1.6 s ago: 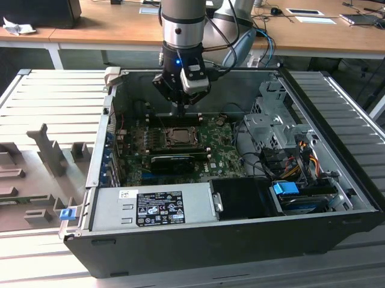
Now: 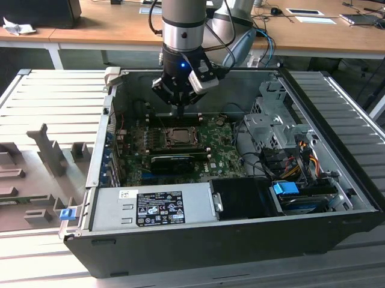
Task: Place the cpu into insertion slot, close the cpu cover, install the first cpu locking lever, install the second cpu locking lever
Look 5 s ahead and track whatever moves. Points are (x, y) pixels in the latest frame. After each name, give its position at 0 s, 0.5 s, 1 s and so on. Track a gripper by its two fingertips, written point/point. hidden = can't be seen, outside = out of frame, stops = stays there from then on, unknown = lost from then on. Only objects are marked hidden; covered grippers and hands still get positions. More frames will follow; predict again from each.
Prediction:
first metal CPU locking lever: (161, 121) (161, 121) (161, 121) (161, 121) (161, 121) (161, 121) (161, 121) (166, 120) (172, 120) (178, 122) (178, 122)
gripper: (183, 118)/(182, 118) (180, 117)/(180, 117) (171, 117)/(170, 118) (164, 117)/(164, 117) (157, 116)/(156, 116) (153, 117)/(153, 117) (154, 114)/(154, 114) (164, 114)/(164, 114) (172, 115)/(172, 115) (177, 116)/(176, 116) (178, 118)/(177, 118)

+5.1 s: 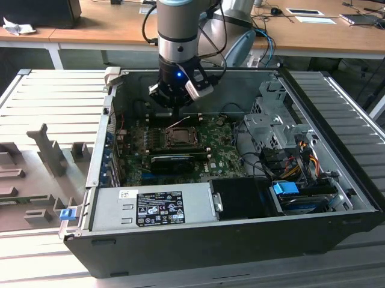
gripper: (178, 119)/(178, 119) (180, 120)/(180, 120) (181, 121)/(181, 121) (182, 121)/(182, 121) (184, 122)/(184, 122) (187, 123)/(186, 123) (187, 124)/(187, 124) stops

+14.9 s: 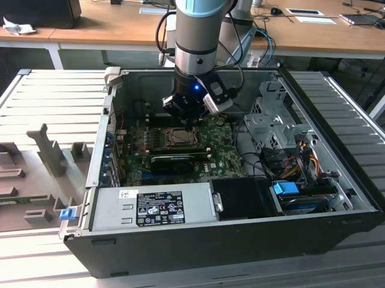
gripper: (190, 130)/(190, 130) (191, 129)/(190, 129) (191, 130)/(190, 130) (191, 132)/(191, 132) (191, 134)/(191, 134) (192, 138)/(191, 138) (190, 139)/(190, 139) (185, 141)/(185, 141) (179, 142)/(179, 142) (173, 144)/(173, 144) (173, 147)/(173, 147)

